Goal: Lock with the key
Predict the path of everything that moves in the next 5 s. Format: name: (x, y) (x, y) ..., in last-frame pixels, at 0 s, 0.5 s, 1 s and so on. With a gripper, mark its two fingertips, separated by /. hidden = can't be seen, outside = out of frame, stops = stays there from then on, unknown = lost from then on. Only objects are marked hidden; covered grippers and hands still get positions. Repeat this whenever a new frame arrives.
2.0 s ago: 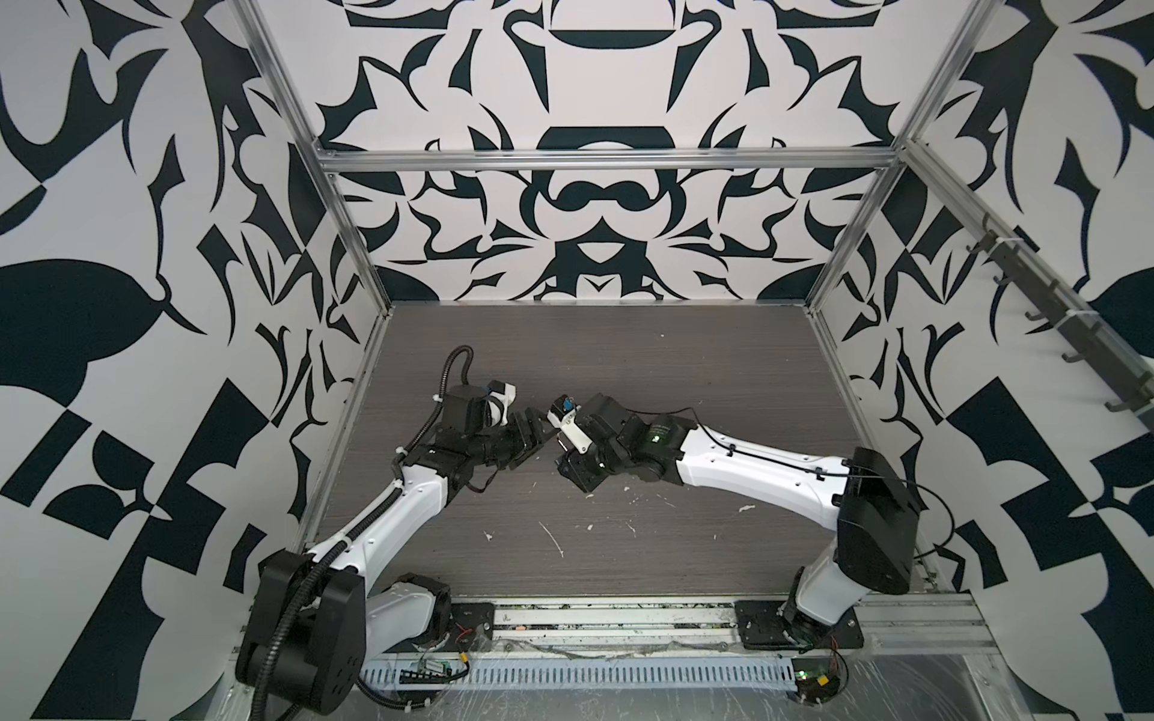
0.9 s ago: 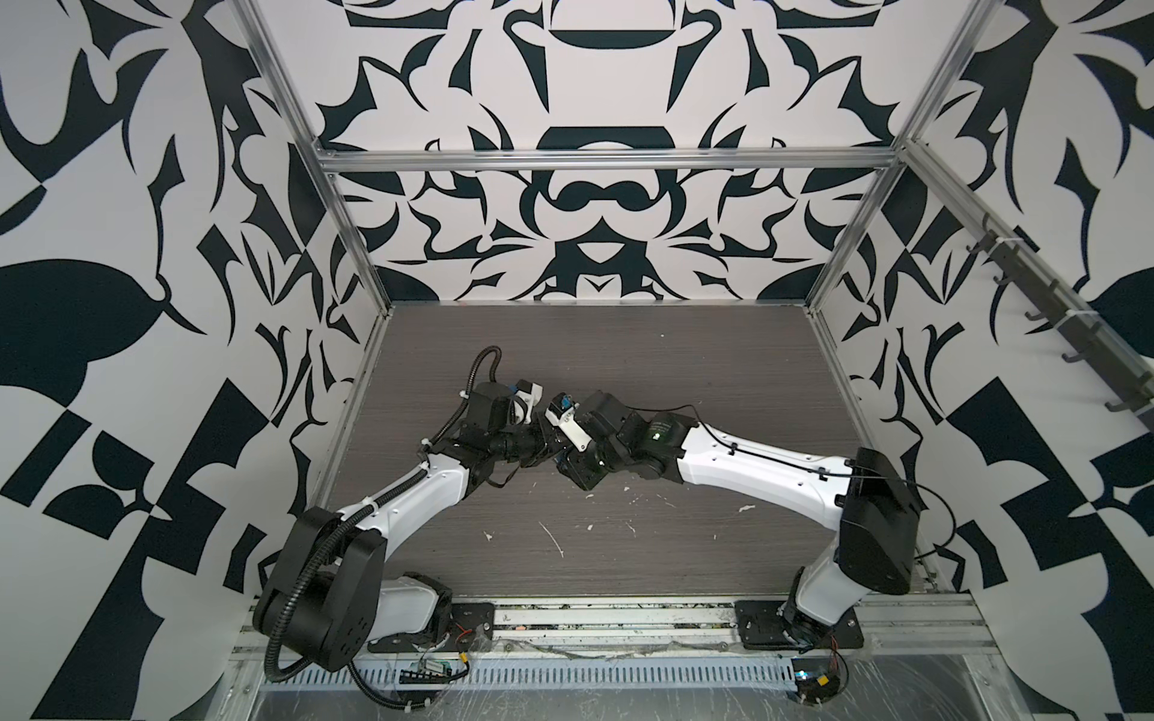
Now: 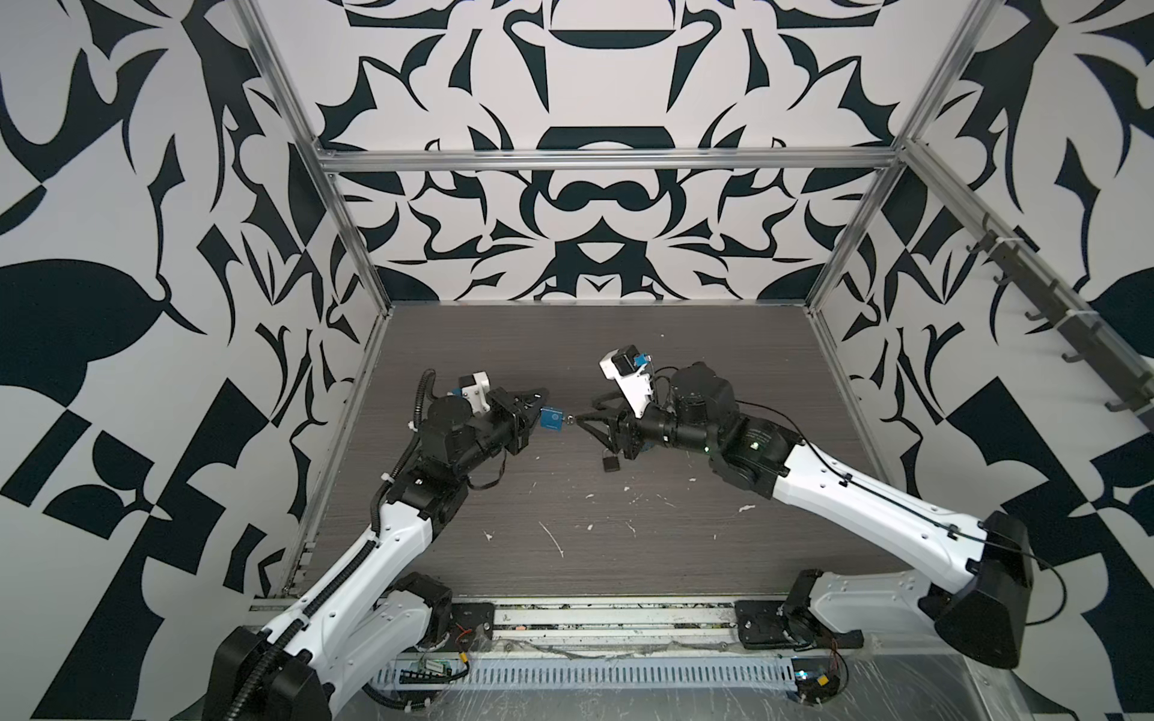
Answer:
blue padlock: (548, 418) (550, 415) (551, 412) (553, 410) (555, 406) (557, 404) (586, 389) (600, 400) (596, 397) stops
robot's left gripper: (548, 394)/(548, 392) (549, 391)/(549, 388) (552, 387)/(551, 385) (554, 386)/(554, 384) (557, 385)/(557, 383) (559, 385)/(558, 380) (559, 355)/(578, 341) (579, 367)/(592, 369) (582, 376)/(592, 379) stops
robot's right gripper: (577, 418)/(590, 403) (570, 411)/(583, 396) (567, 413)/(580, 398) (561, 417)/(572, 405) (559, 412)/(566, 404) (561, 409)/(564, 406) (597, 389)/(600, 390) (607, 403)/(608, 406) (602, 397)/(603, 400) (602, 392)/(602, 395) (605, 387)/(605, 390)

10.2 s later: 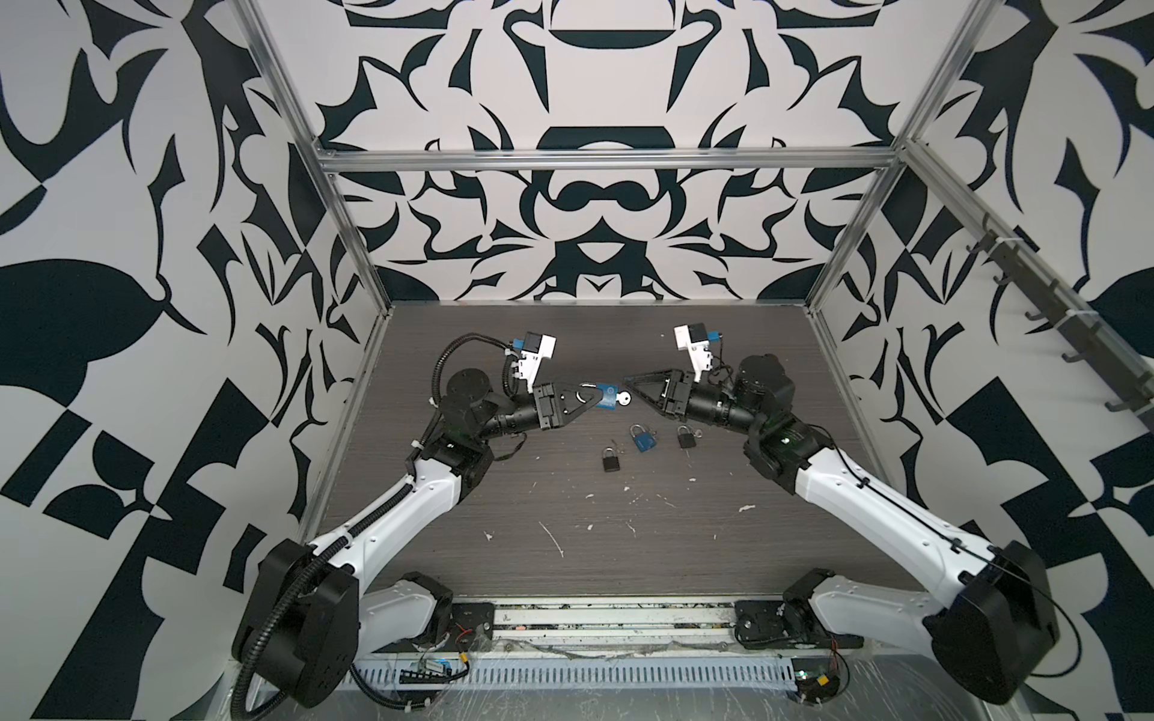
robot's right gripper: (623, 382)/(626, 385) (625, 386)/(627, 389) (619, 394)/(621, 396) (618, 394)/(619, 395) (619, 394)/(619, 394) (621, 395)/(621, 395) (621, 398)/(621, 398) (620, 399)/(620, 399) (609, 389)/(609, 389) (607, 396)/(607, 396) (602, 397)/(602, 397)

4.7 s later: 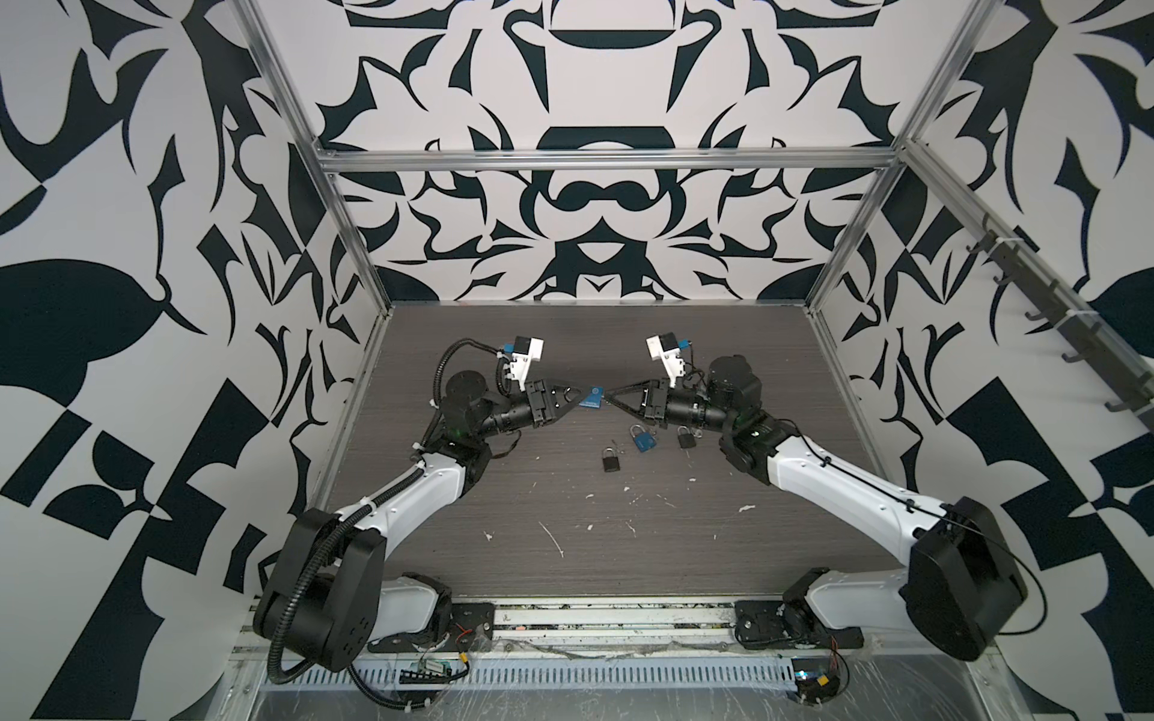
blue padlock: (588, 397) (584, 400) (585, 403) (584, 402) (572, 386) (557, 380) (569, 385) (563, 438) (563, 454) (559, 472) (560, 476)
small silver key: (606, 397) (600, 398) (603, 401) (602, 399) (602, 385) (647, 373) (639, 400) (631, 420) (620, 433) (608, 450) hidden
robot's left gripper: (588, 392)/(591, 389) (589, 395)/(591, 393) (588, 389)/(589, 387) (589, 396)/(590, 395) (576, 381)/(578, 379) (559, 376)/(560, 374) (574, 377)/(577, 375) (566, 433)/(570, 431) (565, 448)/(571, 447) (562, 465)/(568, 464) (560, 477)/(567, 477)
robot's right gripper: (606, 396)/(606, 396) (601, 396)/(601, 396) (603, 391)/(603, 391) (610, 398)/(610, 398) (591, 388)/(591, 388) (653, 375)/(653, 375) (639, 404)/(639, 404) (632, 418)/(632, 418) (620, 434)/(620, 434) (609, 449)/(609, 449) (607, 458)/(607, 458)

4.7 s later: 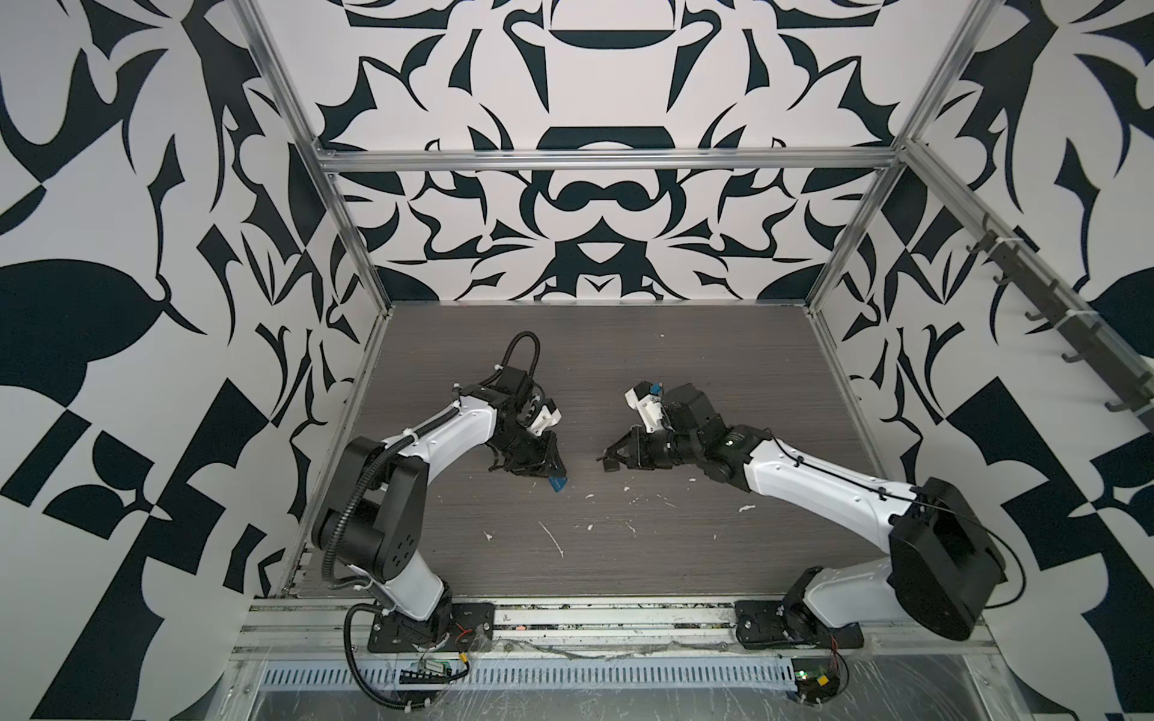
small silver key: (604, 456) hidden hidden hidden hidden hidden hidden (588, 473) stops
robot's left gripper: (558, 475)/(564, 475) (562, 473)/(568, 473) (557, 461)/(574, 462) (559, 448)/(576, 449) (542, 411)/(563, 411) (531, 415)/(553, 414) (542, 424)/(563, 425) (546, 426)/(567, 427) (546, 426)/(568, 428) (499, 396)/(545, 401) (438, 401)/(487, 403)
robot's right gripper: (608, 453)/(608, 453) (606, 461)/(606, 461) (605, 466)/(605, 466) (603, 464)/(603, 464) (599, 444)/(599, 444) (592, 450)/(592, 450) (589, 460)/(589, 460) (586, 465)/(590, 464) (579, 460)/(586, 458) (594, 423)/(621, 418) (651, 426)/(693, 410)

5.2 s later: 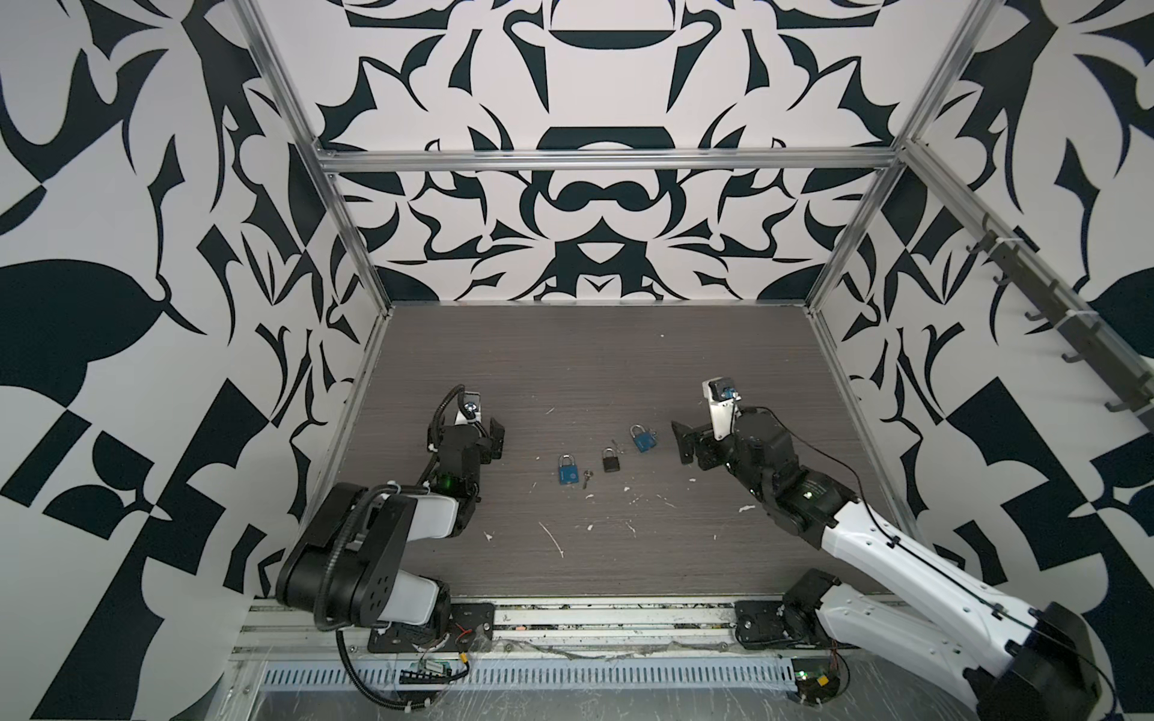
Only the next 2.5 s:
robot's right gripper: (675, 422)/(720, 407) (736, 402)/(787, 400) (732, 417)/(778, 416) (725, 415)/(770, 414) stops

